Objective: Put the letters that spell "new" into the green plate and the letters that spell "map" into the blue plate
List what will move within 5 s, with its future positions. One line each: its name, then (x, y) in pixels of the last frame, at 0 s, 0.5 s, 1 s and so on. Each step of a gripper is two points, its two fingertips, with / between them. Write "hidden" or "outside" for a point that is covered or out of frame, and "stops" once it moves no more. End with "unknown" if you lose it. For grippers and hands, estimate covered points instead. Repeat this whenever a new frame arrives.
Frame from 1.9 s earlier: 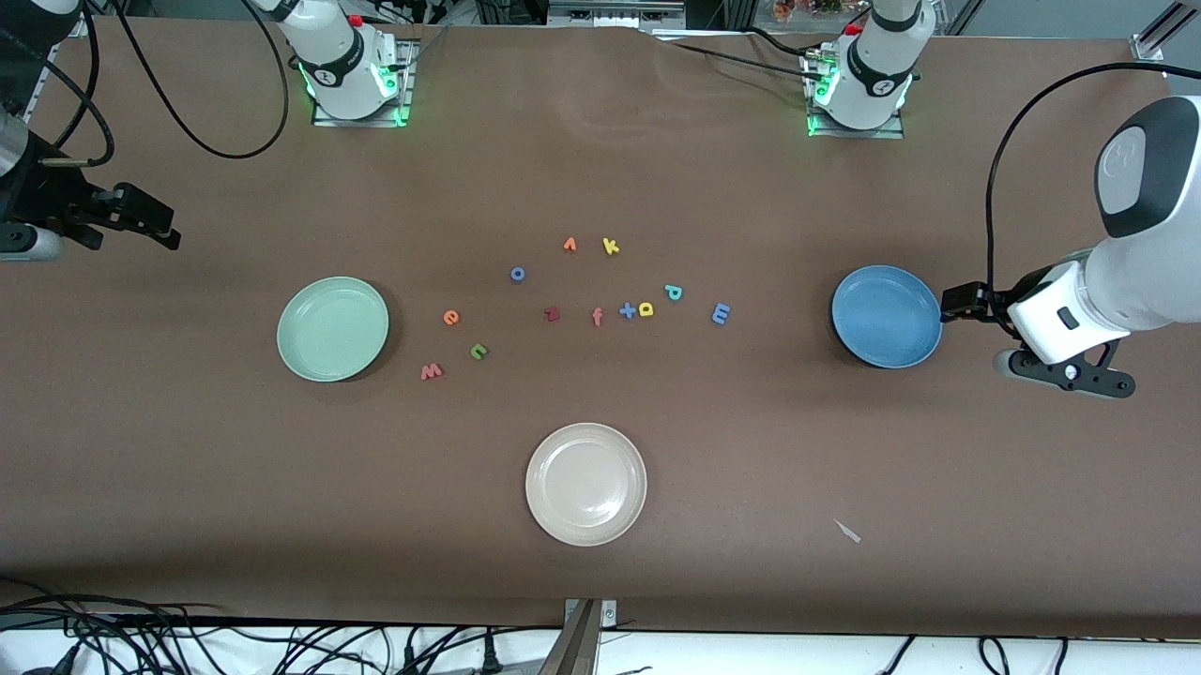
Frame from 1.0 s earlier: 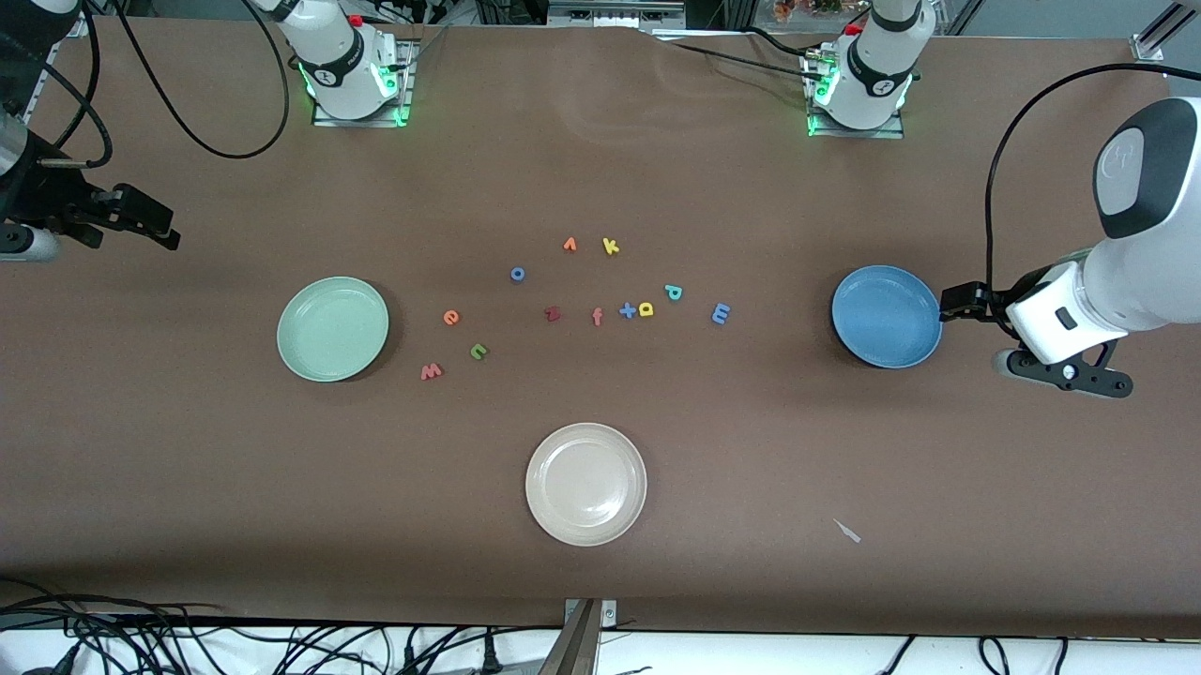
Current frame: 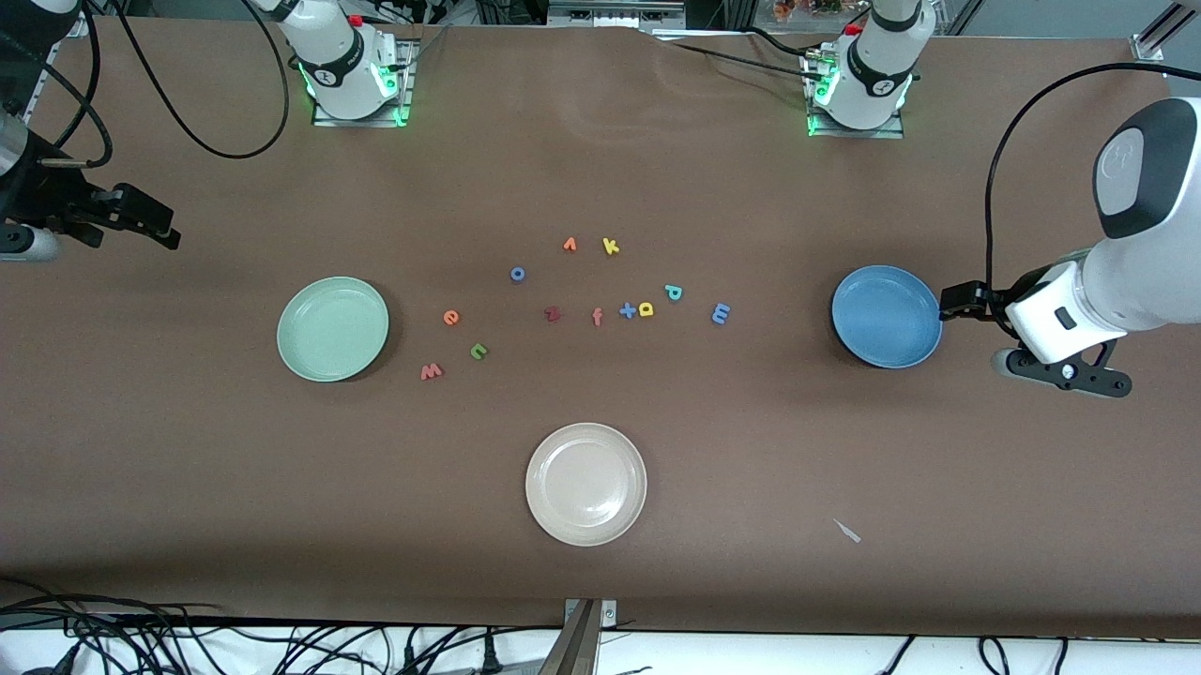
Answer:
robot's right gripper: (104, 242)/(174, 243) (104, 241)/(175, 243) (104, 241)/(175, 243) (105, 241)/(175, 242) (105, 240)/(175, 242) (105, 239)/(175, 241) (105, 239)/(176, 241) (105, 239)/(176, 241) (106, 239)/(176, 240) (112, 227)/(179, 237) (125, 214)/(188, 233)

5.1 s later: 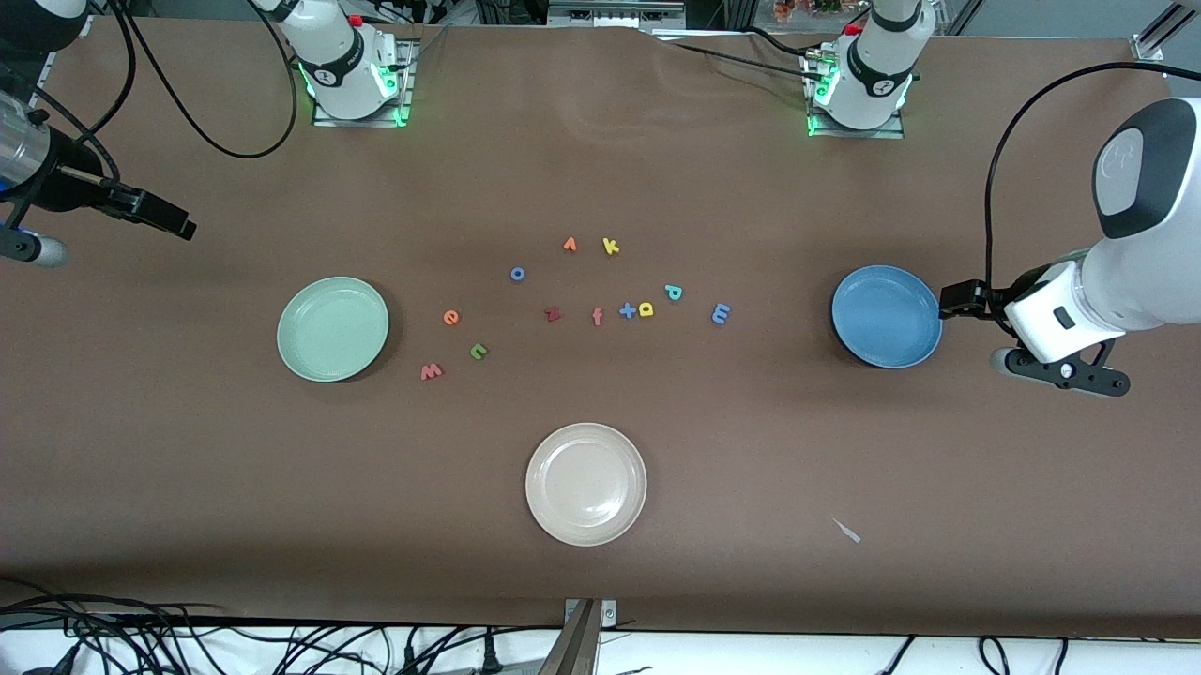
pink letter w: (432, 371) (432, 371) (432, 371) (432, 371) (432, 371) hidden hidden hidden hidden hidden (334, 313)
robot's left gripper: (943, 312)/(1009, 327) (943, 312)/(1009, 327) (942, 311)/(1008, 327) (912, 309)/(977, 323) (812, 316)/(872, 320) (731, 316)/(784, 318) (697, 305)/(743, 304) (703, 307)/(738, 306) (707, 306)/(725, 306) (716, 306)/(731, 306) (813, 298)/(829, 298)
robot's right gripper: (128, 213)/(190, 232) (160, 223)/(218, 249) (292, 290)/(337, 323) (383, 340)/(407, 378) (418, 351)/(436, 384) (423, 355)/(440, 386) (429, 368)/(435, 379) (401, 365)/(409, 376) (330, 333)/(340, 342) (324, 304)/(336, 314) (313, 298)/(348, 325)

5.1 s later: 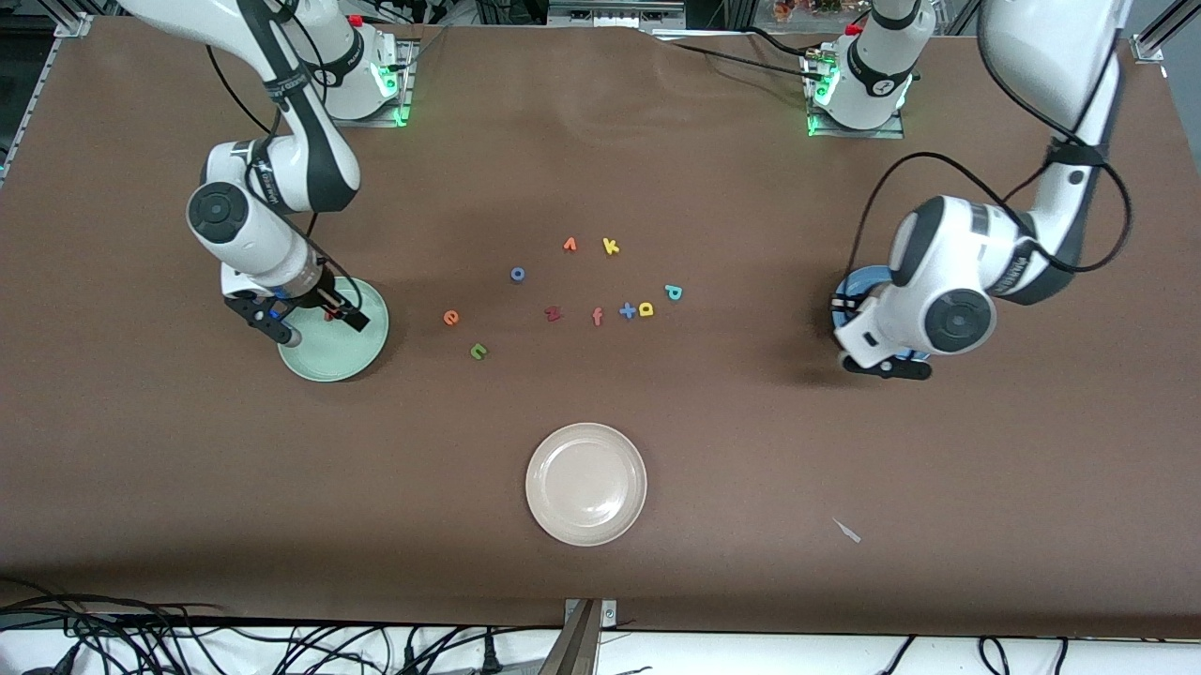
orange letter e: (450, 317) (450, 317) hidden hidden hidden hidden hidden hidden hidden (358, 326) (358, 326)
robot's left gripper: (846, 302)/(861, 304) (898, 313)/(913, 316) (897, 319)/(920, 323) (810, 306)/(862, 310) (694, 295)/(743, 290) (651, 285)/(694, 280) (660, 294)/(695, 289) (664, 292)/(685, 288) (667, 291)/(682, 289) (721, 301)/(736, 298) (836, 309)/(852, 310)
robot's right gripper: (323, 299)/(360, 326) (409, 296)/(446, 323) (441, 314)/(464, 333) (449, 324)/(459, 332) (388, 329)/(401, 336) (343, 329)/(357, 334) (334, 321)/(369, 335) (380, 327)/(434, 327) (394, 346)/(444, 327) (429, 348)/(475, 325) (452, 357)/(481, 339)

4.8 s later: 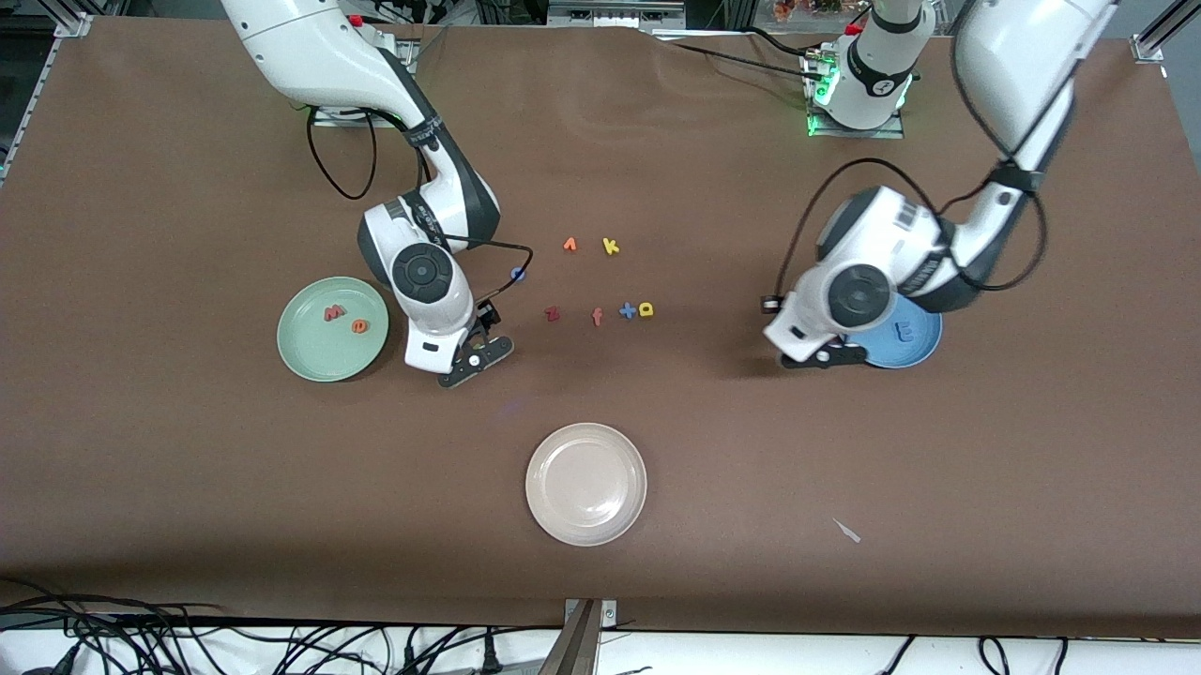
robot's left gripper: (788, 304)/(805, 303) (881, 312)/(897, 314) (878, 312)/(897, 314) (823, 309)/(872, 314) (690, 293)/(739, 286) (647, 305)/(683, 298) (641, 315)/(674, 309) (636, 312)/(668, 306) (635, 311)/(667, 304) (642, 311)/(664, 306) (652, 312)/(665, 309)
robot's right gripper: (441, 356)/(482, 332) (455, 359)/(483, 342) (463, 356)/(480, 346) (467, 356)/(478, 349) (428, 370)/(441, 363) (335, 361)/(349, 356) (316, 351)/(331, 347) (290, 355)/(336, 342) (271, 335)/(327, 324) (207, 293)/(272, 282) (184, 241)/(252, 229)

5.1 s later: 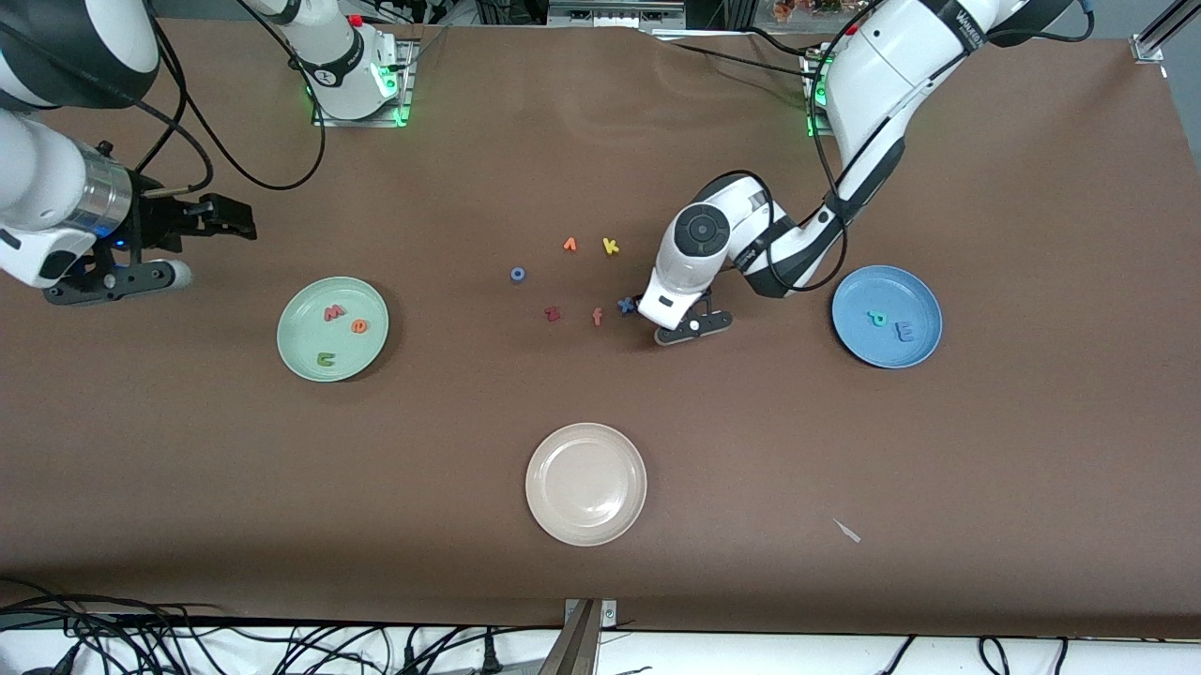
robot's left gripper: (658, 313)/(671, 309) (754, 322)/(769, 319) (851, 325)/(867, 325) (855, 317)/(871, 317) (857, 322)/(907, 323) (898, 326)/(960, 326) (931, 318)/(998, 328) (965, 322)/(1035, 331) (965, 313)/(1037, 325) (967, 299)/(1037, 314) (976, 298)/(1046, 312)
robot's right gripper: (181, 246)/(249, 235) (104, 265)/(179, 256) (113, 224)/(187, 219) (99, 228)/(173, 225) stops

